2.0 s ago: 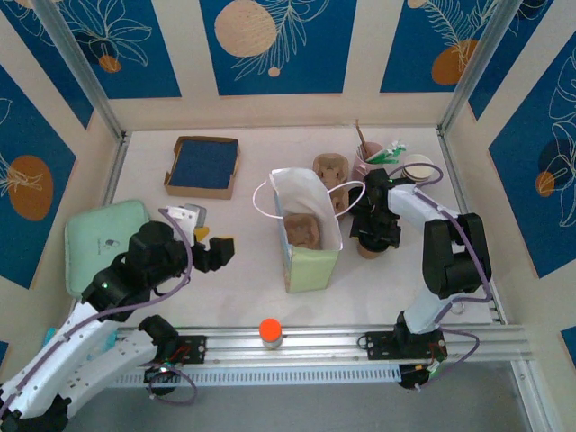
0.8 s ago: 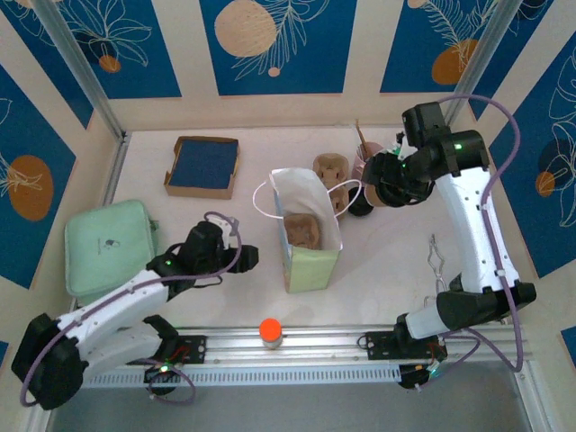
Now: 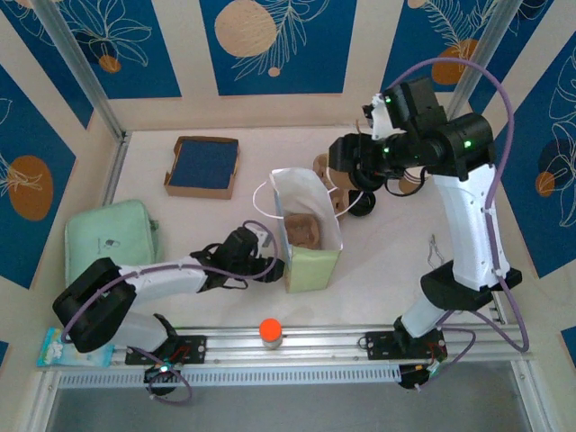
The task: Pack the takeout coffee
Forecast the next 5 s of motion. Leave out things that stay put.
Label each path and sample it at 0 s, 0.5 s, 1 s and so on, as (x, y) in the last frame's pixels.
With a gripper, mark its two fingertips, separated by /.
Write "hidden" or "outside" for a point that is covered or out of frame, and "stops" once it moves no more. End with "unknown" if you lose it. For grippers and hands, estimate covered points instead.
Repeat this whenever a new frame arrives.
brown coffee cup with black lid: (358, 177) (329, 189) (323, 204) (323, 216) (323, 226) (322, 233) (321, 234) (322, 233) (325, 232) (318, 229) (318, 238)
robot's left gripper: (264, 263)/(281, 268) (276, 270)/(293, 276) (244, 220)/(265, 227) (253, 167)/(275, 176) (276, 161)/(295, 174) (246, 124)/(271, 135) (274, 152)/(293, 164) (286, 169)/(300, 183) (287, 176)/(292, 181) (283, 181)/(287, 185) (280, 185)/(283, 187)
robot's right gripper: (335, 161)/(366, 165) (308, 175)/(341, 173) (301, 197)/(334, 192) (305, 216)/(336, 208) (307, 226)/(339, 218) (303, 230)/(335, 221) (301, 233)/(331, 223) (302, 233)/(332, 223) (306, 229)/(336, 221) (298, 226)/(328, 215) (300, 243)/(329, 231)

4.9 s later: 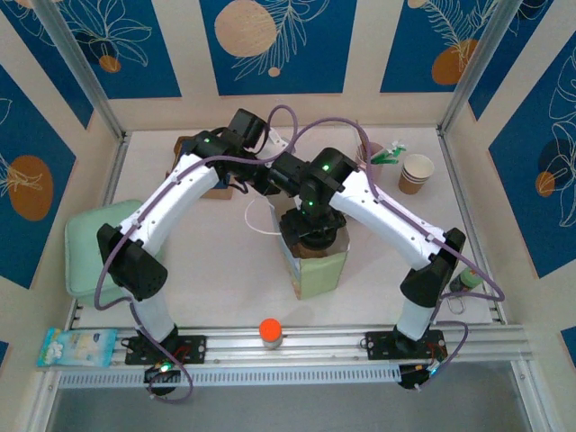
robot's right gripper: (298, 239)/(327, 227) (305, 243)/(334, 232) (306, 247)/(336, 237) (300, 252)/(329, 242) (302, 251)/(330, 242) (299, 247)/(328, 238) (298, 244)/(326, 236) (299, 244)/(327, 236) (298, 252)/(326, 243) (302, 253)/(329, 243) (305, 254)/(332, 244)

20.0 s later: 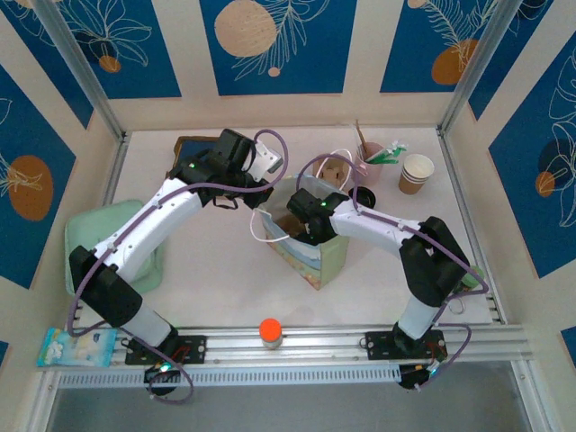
brown coffee cup with black lid: (310, 246) (307, 246) (306, 246) (306, 246) (306, 246) (306, 247) (306, 247) (305, 247) (304, 247) (298, 249) (299, 252)
robot's right gripper: (307, 256)/(332, 248) (306, 257)/(330, 248) (305, 257)/(330, 248) (306, 257)/(330, 248) (306, 257)/(330, 248) (301, 258)/(331, 248) (300, 259)/(330, 248) (299, 260)/(328, 249) (299, 260)/(328, 249) (298, 260)/(327, 249) (287, 257)/(318, 246)

